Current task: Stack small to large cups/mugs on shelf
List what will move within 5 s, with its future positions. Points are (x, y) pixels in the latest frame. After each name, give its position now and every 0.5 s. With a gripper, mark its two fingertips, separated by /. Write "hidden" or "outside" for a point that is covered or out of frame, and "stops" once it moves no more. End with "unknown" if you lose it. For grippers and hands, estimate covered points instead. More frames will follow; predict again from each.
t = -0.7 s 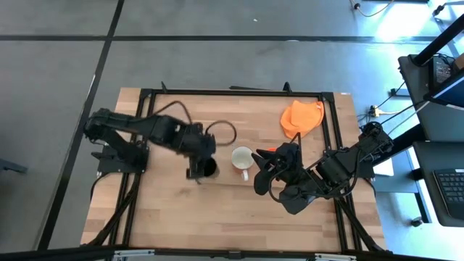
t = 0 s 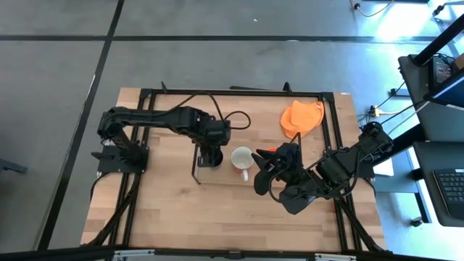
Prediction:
robot's left gripper: (214, 148)/(214, 148) (217, 149)/(217, 149) (216, 148)/(216, 148) (216, 150)/(216, 150) (215, 149)/(216, 150) (213, 148)/(214, 150) (210, 141)/(210, 143) (201, 138)/(201, 139) (189, 155)/(188, 158) (168, 194)/(166, 196) (151, 179)/(149, 181)
robot's right gripper: (252, 155)/(257, 151) (252, 156)/(256, 152) (252, 156)/(256, 153) (252, 156)/(256, 152) (252, 156)/(256, 152) (252, 156)/(256, 152) (252, 156)/(256, 152) (247, 175)/(250, 171) (239, 188)/(240, 181) (234, 230)/(229, 221) (237, 197)/(233, 190)

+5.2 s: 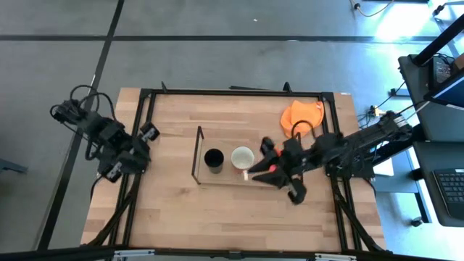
robot's left gripper: (150, 162)/(148, 164) (145, 136)/(144, 138) (140, 121)/(139, 123) (164, 134)/(164, 135) (176, 141)/(176, 142) (182, 143)/(182, 144) (183, 139)/(183, 140) stops
robot's right gripper: (250, 179)/(246, 173) (275, 145)/(272, 140) (290, 126)/(289, 122) (306, 130)/(304, 126) (306, 131)/(305, 127) (301, 134)/(301, 130) (293, 140)/(293, 136) stops

